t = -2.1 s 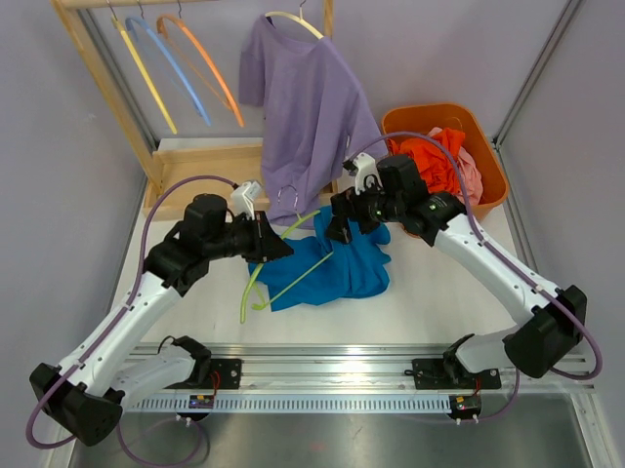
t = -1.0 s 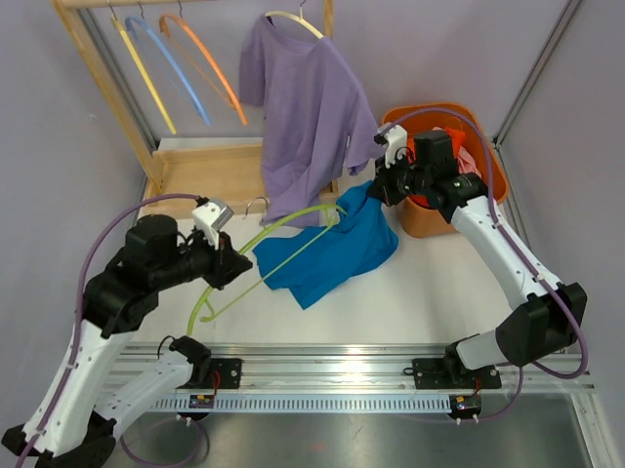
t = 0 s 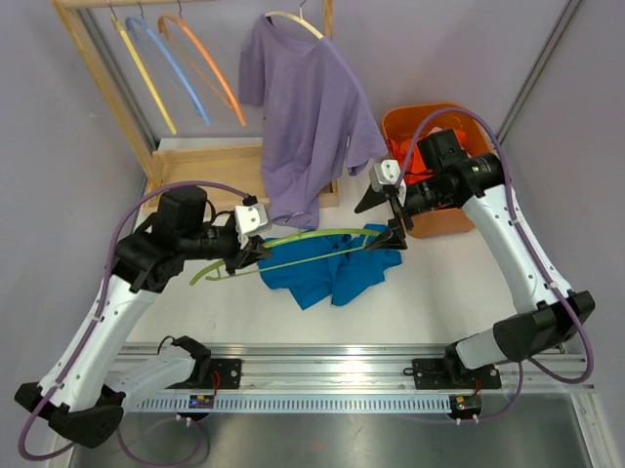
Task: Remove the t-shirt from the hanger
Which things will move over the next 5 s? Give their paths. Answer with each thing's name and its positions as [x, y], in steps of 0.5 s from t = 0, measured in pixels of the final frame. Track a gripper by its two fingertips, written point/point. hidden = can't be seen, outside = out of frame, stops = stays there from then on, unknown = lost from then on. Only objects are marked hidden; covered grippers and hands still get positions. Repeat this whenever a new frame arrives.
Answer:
green hanger: [286, 252] [310, 240] [336, 223] [325, 155] [300, 91] [307, 133] [322, 193] [317, 225] [303, 231] [306, 229] [310, 228]
robot's left gripper: [272, 251]/[273, 254] [283, 241]/[284, 245] [242, 208]/[270, 239] [203, 234]/[240, 246] [201, 237]/[236, 245] [236, 188]/[271, 206] [277, 184]/[295, 224] [297, 227]/[299, 237] [286, 235]/[287, 239] [269, 244]/[270, 248] [265, 233]/[271, 252]
robot's right gripper: [364, 248]/[355, 213] [338, 244]/[336, 240] [356, 236]/[356, 234] [336, 159]/[338, 158] [308, 104]/[310, 103] [336, 148]/[338, 146] [363, 230]/[362, 227] [347, 230]/[346, 227] [350, 233]/[345, 219] [358, 236]/[353, 224] [359, 229]/[358, 226]

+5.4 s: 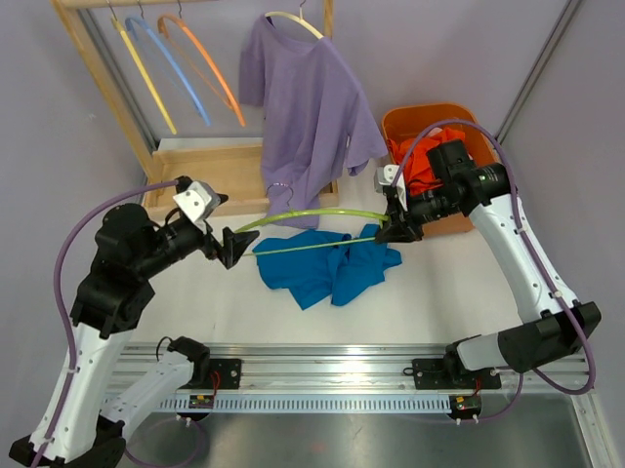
blue t-shirt: [327, 265] [327, 265] [327, 265] [327, 265] [327, 265] [327, 265] [327, 265] [327, 265] [331, 264] [372, 220] [441, 145]
green hanger: [312, 227] [316, 136] [291, 65] [271, 55] [274, 50] [277, 55] stops
robot's left gripper: [230, 198]/[259, 230] [174, 210]/[217, 229] [177, 219]/[219, 235] [184, 218]/[224, 233] [187, 217]/[226, 231] [199, 219]/[236, 231] [205, 222]/[240, 231] [206, 231]/[240, 237] [205, 239]/[238, 244] stops
robot's right gripper: [374, 240]/[374, 238] [372, 174]/[373, 173] [340, 108]/[341, 106] [309, 103]/[311, 102] [304, 100]/[306, 99] [304, 111]/[329, 91] [359, 211]/[359, 170] [341, 282]/[332, 253] [342, 265]/[342, 265] [393, 172]/[393, 172] [472, 106]/[472, 106]

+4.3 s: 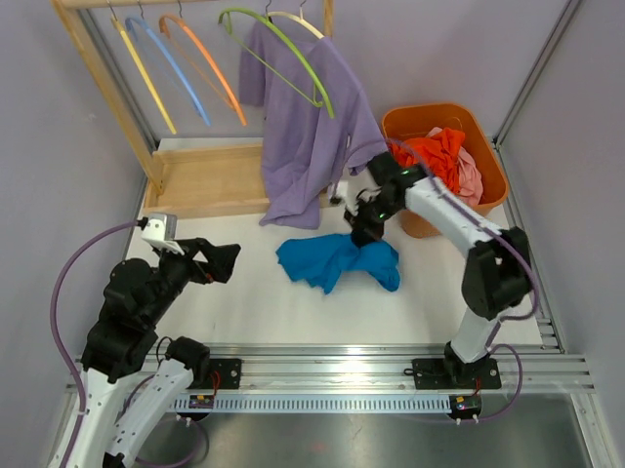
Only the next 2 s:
blue t-shirt: [338, 260] [439, 140] [444, 156] [446, 171] [446, 169]
robot's right gripper: [354, 245]/[354, 245] [460, 106]/[460, 106] [450, 147]/[450, 147] [439, 166]/[455, 162] [447, 143]/[478, 139]

